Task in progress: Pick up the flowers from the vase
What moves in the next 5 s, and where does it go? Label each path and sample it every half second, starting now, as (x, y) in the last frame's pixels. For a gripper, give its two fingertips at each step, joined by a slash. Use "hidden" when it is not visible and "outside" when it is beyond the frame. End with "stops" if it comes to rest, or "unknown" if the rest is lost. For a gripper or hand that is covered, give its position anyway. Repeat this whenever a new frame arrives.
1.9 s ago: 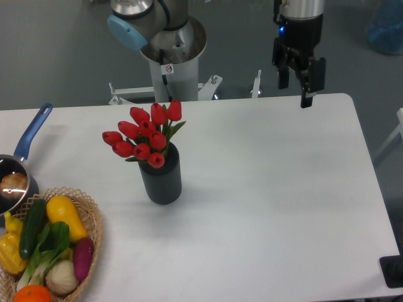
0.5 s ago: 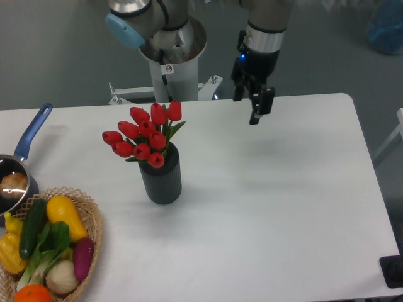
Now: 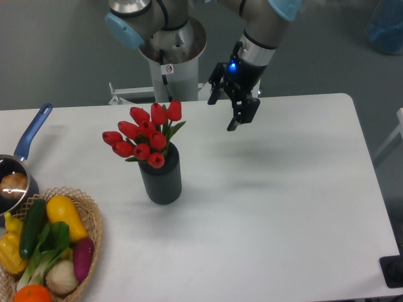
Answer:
gripper: (230, 128)/(211, 104) (217, 137)/(195, 113) (203, 142)/(180, 116) (193, 147)/(170, 121) (180, 151)/(159, 123) (174, 155)/(155, 126) (167, 158)/(151, 129) (167, 159)/(150, 130) (167, 161)/(149, 131) (164, 161)/(146, 131) (161, 161)/(142, 131)

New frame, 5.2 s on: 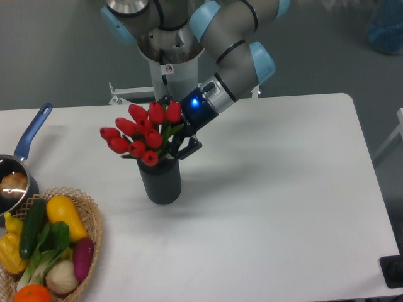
red tulip bouquet: (144, 137) (139, 135) (141, 135) (142, 130) (141, 122) (138, 116) (139, 113) (145, 108) (146, 101) (146, 94) (159, 89)
dark ribbed cylindrical vase: (161, 173) (154, 174) (150, 172) stops
gripper: (158, 160)/(142, 134) (153, 155)/(145, 142) (155, 155)/(147, 143) (155, 152)/(146, 140) (155, 144)/(145, 132) (148, 139)/(137, 126) (149, 137)/(139, 124) (155, 133)/(143, 120) (157, 128)/(144, 114) (153, 120)/(140, 106) (160, 115)/(146, 101)

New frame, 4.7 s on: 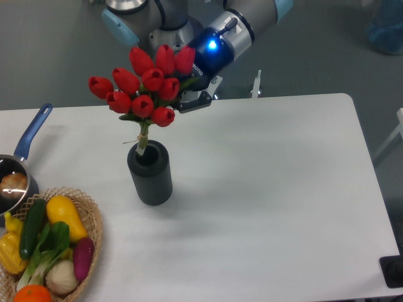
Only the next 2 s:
red tulip bouquet: (146, 92) (165, 88) (191, 92) (209, 114) (224, 131)
gripper: (152, 117)/(139, 103) (165, 113)/(151, 99) (199, 120)/(184, 107) (224, 137)/(209, 126) (237, 155)/(221, 144)

